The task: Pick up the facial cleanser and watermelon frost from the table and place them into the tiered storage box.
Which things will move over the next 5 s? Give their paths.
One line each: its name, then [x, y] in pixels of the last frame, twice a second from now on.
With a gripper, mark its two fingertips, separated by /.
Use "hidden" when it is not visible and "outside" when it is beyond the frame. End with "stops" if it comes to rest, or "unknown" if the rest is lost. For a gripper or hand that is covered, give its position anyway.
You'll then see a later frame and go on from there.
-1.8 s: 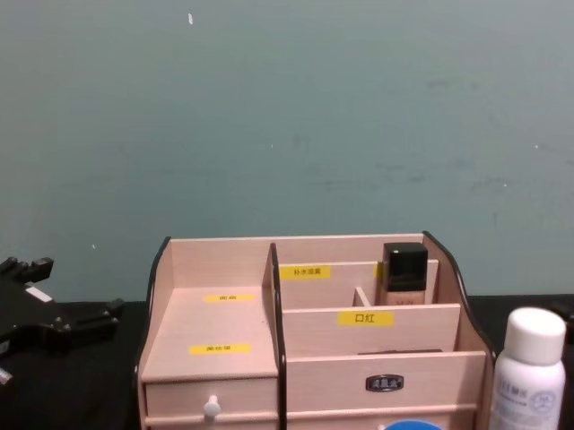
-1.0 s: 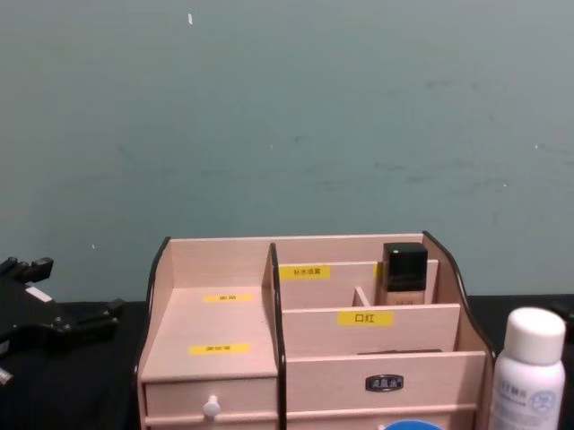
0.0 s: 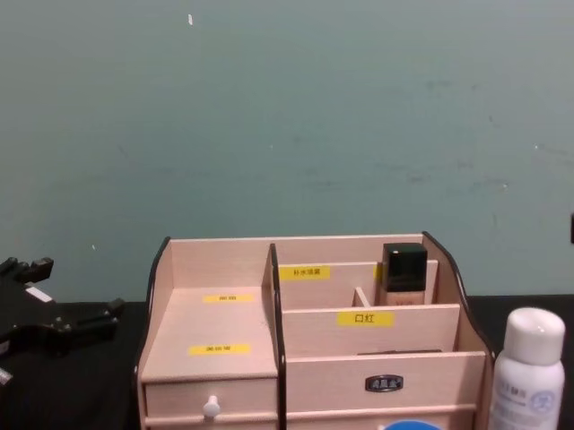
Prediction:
white spray bottle: [526, 406] [526, 406] [526, 406] [526, 406] [526, 406] [526, 406] [529, 404] [530, 402] [530, 402] [493, 331] [447, 242]
robot's right gripper: outside outside outside [545, 419]/outside [518, 406]/[567, 358] [493, 400]/[543, 357] [496, 395]/[537, 360] [502, 390]/[532, 364] [502, 390]/[532, 364] [468, 323]/[499, 299] [411, 220]/[441, 200]

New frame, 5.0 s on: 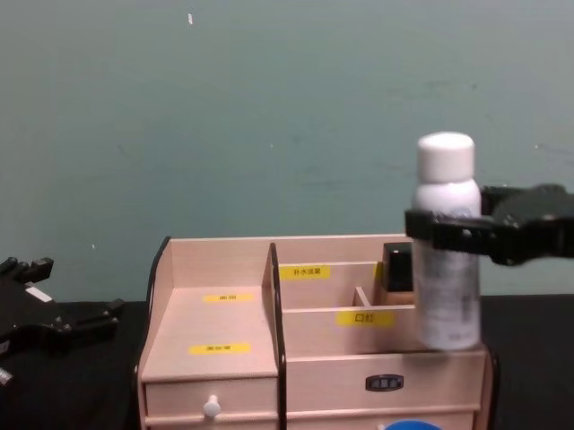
white spray bottle: [447, 242] [390, 205] [353, 200] [336, 211] [329, 217] [326, 226] [326, 246] [327, 262] [328, 275] [331, 278] [333, 279]
robot's right gripper: [411, 220]/[441, 200] [349, 176]/[381, 159] [318, 184]/[350, 168] [307, 195]/[337, 179] [300, 201]/[330, 184] [295, 211]/[325, 193] [297, 232]/[326, 214] [300, 259]/[328, 241] [302, 269]/[330, 250] [298, 259]/[337, 233] [289, 233]/[337, 201]

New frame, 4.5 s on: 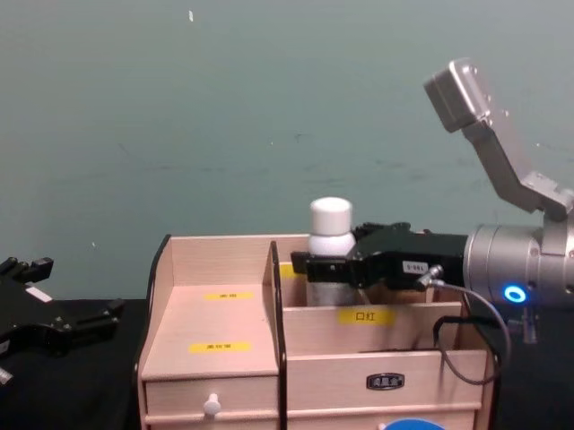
robot's right gripper: [298, 259]/[337, 233] [289, 233]/[337, 201] [311, 217]/[360, 181] [345, 266]/[395, 222] [399, 381]/[447, 322] outside/[478, 386] outside/[481, 418] outside/[467, 428] outside/[450, 427] outside outside

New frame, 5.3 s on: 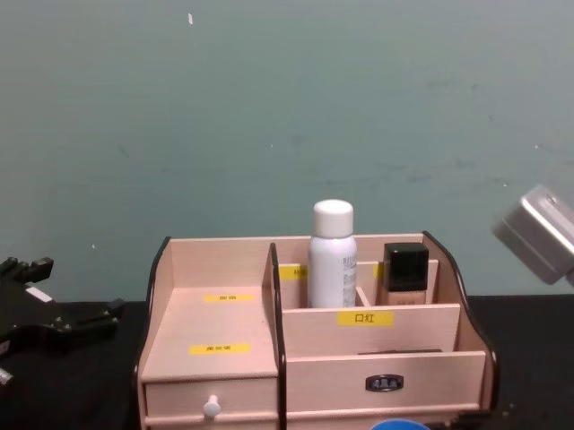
frosted cream jar with blue lid: [396, 428] [394, 428] [391, 428] [364, 414] [300, 375] [274, 349] [247, 322] [226, 303] [224, 311] stops
robot's right gripper: outside outside outside/[424, 424] outside/[404, 392] [292, 380]/[328, 332] [232, 334]/[271, 292] [218, 301]/[255, 268] [217, 301]/[253, 270] [216, 303]/[255, 271] [209, 300]/[259, 258] [195, 279]/[248, 234]

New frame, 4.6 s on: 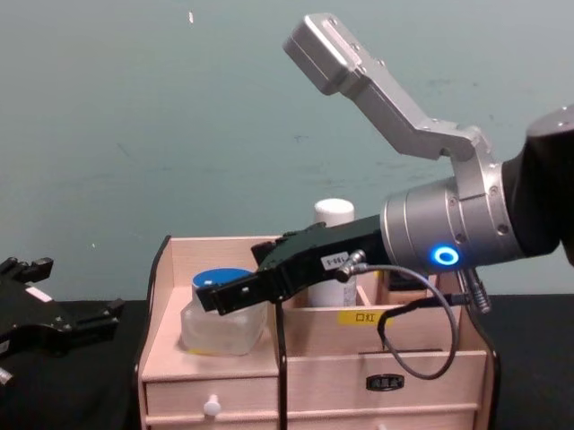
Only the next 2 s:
robot's right gripper: [207, 297]/[258, 255] [190, 270]/[244, 225] [203, 230]/[261, 187] [318, 200]/[377, 162] [443, 205]/[506, 169]

